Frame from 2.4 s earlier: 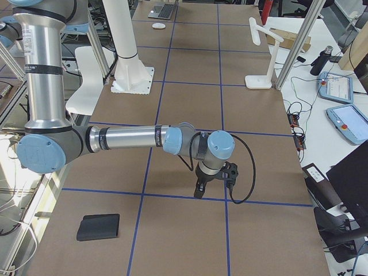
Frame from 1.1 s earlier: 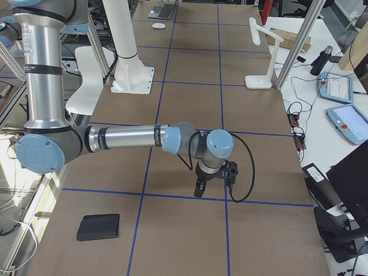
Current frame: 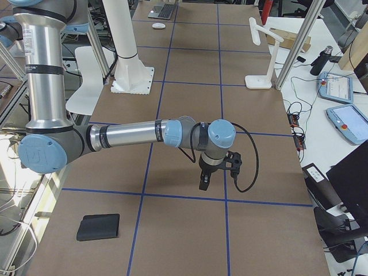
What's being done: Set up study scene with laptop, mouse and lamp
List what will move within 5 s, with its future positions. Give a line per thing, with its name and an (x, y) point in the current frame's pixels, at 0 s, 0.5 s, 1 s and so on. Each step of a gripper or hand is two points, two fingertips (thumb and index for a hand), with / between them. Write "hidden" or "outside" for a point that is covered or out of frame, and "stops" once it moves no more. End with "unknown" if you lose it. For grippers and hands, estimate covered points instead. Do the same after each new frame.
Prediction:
grey open laptop: (164, 10) (164, 10) (164, 10) (164, 10) (164, 10) (164, 10) (164, 10) (164, 10) (167, 10) (169, 9) (175, 10)
robot's right gripper: (205, 167)/(202, 187) (201, 170)/(198, 190) (199, 168)/(195, 187) (199, 163)/(196, 183) (198, 162)/(195, 181) (197, 162)/(193, 182) (196, 161)/(192, 180) (196, 160)/(192, 180) (196, 160)/(192, 180) (196, 159)/(193, 179) (198, 156)/(195, 176)

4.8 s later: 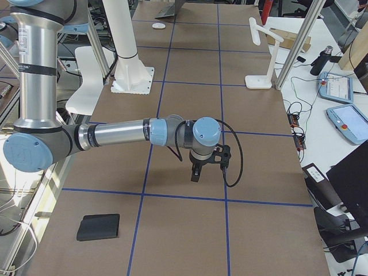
grey open laptop: (171, 9) (183, 12) (195, 16) (206, 20) (206, 34) (198, 43) (196, 49) (197, 53) (201, 56) (205, 58) (210, 60)
robot's left gripper: outside outside outside outside (219, 2)/(220, 2) (212, 12)/(213, 13) (208, 21)/(208, 21) (211, 26)/(212, 26) (216, 31)/(217, 31) (222, 36)/(223, 36) (225, 39)/(226, 39)
robot's right gripper: (198, 157)/(195, 177) (199, 153)/(196, 173) (202, 147)/(200, 166) (201, 148)/(199, 167) stops

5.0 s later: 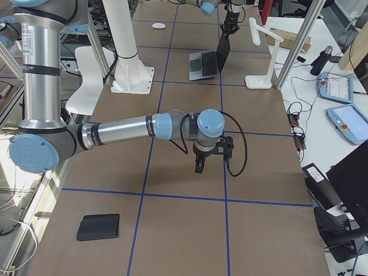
robot's left gripper: (225, 39)/(226, 39) (227, 41)/(228, 41) (229, 42)/(229, 42) (229, 44)/(231, 44) (225, 37)/(238, 37) (217, 19)/(229, 20) (212, 15)/(221, 20) (211, 14)/(218, 19) (211, 15)/(217, 20) (210, 17)/(216, 22) (209, 18)/(215, 23)
robot's right gripper: (200, 149)/(198, 169) (200, 151)/(198, 170) (200, 151)/(197, 170) (200, 152)/(197, 171) (200, 152)/(198, 171) (199, 152)/(197, 171) (186, 159)/(186, 179) (161, 173)/(164, 193) (139, 188)/(146, 207) (126, 195)/(132, 215) (125, 201)/(131, 221)

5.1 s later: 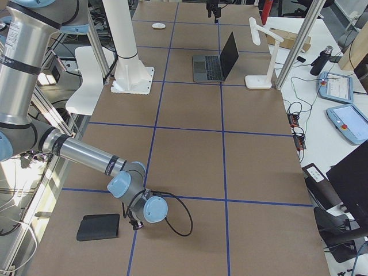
robot's left gripper: (209, 18)/(215, 24) (208, 20)/(214, 25) (207, 21)/(213, 27) (206, 22)/(212, 28) stops
robot's right gripper: (124, 202)/(130, 222) (119, 206)/(124, 226) (119, 207)/(125, 227) (118, 208)/(125, 227) (118, 208)/(125, 227) (116, 209)/(124, 227) (115, 210)/(123, 228) (119, 208)/(127, 226) (117, 209)/(124, 227) (114, 210)/(121, 227) (114, 217)/(115, 220)

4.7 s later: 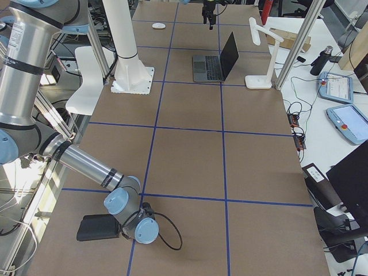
black mouse pad: (99, 227) (99, 227) (99, 227) (99, 227) (99, 227) (97, 227) (94, 226) (98, 221) (111, 214) (125, 206) (147, 186)
person's hand: outside outside outside outside outside outside (13, 248)/(7, 256) (21, 232)/(15, 239) (36, 201)/(30, 207) (49, 174)/(44, 180) outside
robot's right gripper: (114, 212)/(119, 225) (114, 219)/(114, 219) (115, 215)/(118, 223) (115, 210)/(122, 228) (111, 211)/(118, 229) (108, 212)/(115, 230) (104, 214)/(109, 229) (101, 221)/(102, 223) (106, 218)/(106, 218) (133, 196)/(133, 196) (158, 172)/(158, 172)

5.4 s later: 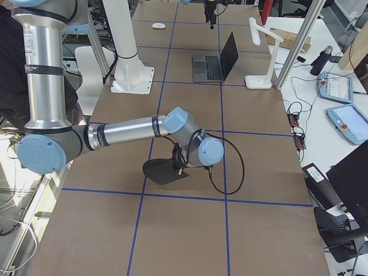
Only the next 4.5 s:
black mouse pad: (164, 171) (175, 151) (186, 131) (192, 121) (196, 117) (199, 114) (201, 110) (203, 106) (205, 101) (204, 99)
robot's left gripper: (207, 23)/(211, 29) (208, 16)/(210, 23) (208, 12)/(209, 19) (208, 12)/(209, 19) (208, 12)/(209, 19) (209, 13)/(209, 20) (209, 14)/(210, 21) (210, 15)/(211, 22) stops
robot's right gripper: (174, 157)/(174, 157) (190, 129)/(190, 130) (195, 115)/(195, 115) (198, 109)/(198, 110) (202, 104)/(202, 104) (209, 103)/(209, 103) (211, 97)/(211, 98) (214, 96)/(214, 96) (214, 93)/(214, 93) (213, 91)/(213, 91)

